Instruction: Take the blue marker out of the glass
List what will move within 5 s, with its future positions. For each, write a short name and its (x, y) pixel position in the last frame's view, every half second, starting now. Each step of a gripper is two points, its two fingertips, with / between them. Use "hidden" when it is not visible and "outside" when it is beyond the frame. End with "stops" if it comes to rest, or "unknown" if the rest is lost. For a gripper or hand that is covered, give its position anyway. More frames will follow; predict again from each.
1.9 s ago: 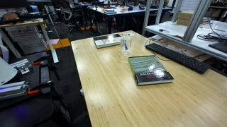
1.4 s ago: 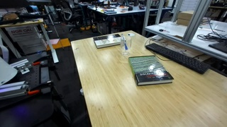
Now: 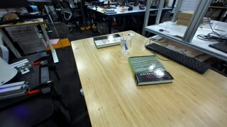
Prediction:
gripper: (81, 7)/(84, 6) (83, 7)/(91, 5) (85, 5)/(95, 3) (94, 11)/(104, 8) (106, 19)/(115, 15) (116, 27)/(124, 23) (119, 28)/(126, 24) (119, 32)/(126, 28) (122, 36)/(127, 33) (122, 37)/(126, 35) (123, 38)/(126, 36)

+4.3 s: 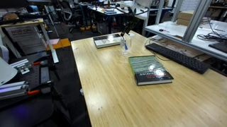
gripper: (122, 36)/(127, 34) (123, 37)/(126, 35) (122, 38)/(125, 37) (122, 38)/(124, 36) (121, 38)/(124, 36) (121, 38)/(123, 37) (121, 38)/(125, 36) (116, 34)/(118, 32) (121, 33)/(126, 30) (124, 32)/(130, 30) (123, 35)/(129, 33)

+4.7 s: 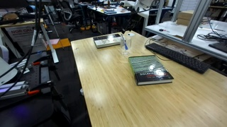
blue marker: (125, 42) (125, 42) (125, 42) (125, 42) (126, 41) (127, 37) (127, 33) (123, 33) (119, 35) (115, 40) (110, 45)
gripper: (123, 34)/(129, 31) (122, 36)/(128, 33) (120, 37)/(125, 35) (121, 38)/(122, 37) (121, 37)/(122, 37) (123, 32)/(124, 32) (126, 22)/(127, 22) (122, 21)/(123, 20) (112, 32)/(113, 32) (110, 36)/(111, 35) (104, 42)/(105, 42)

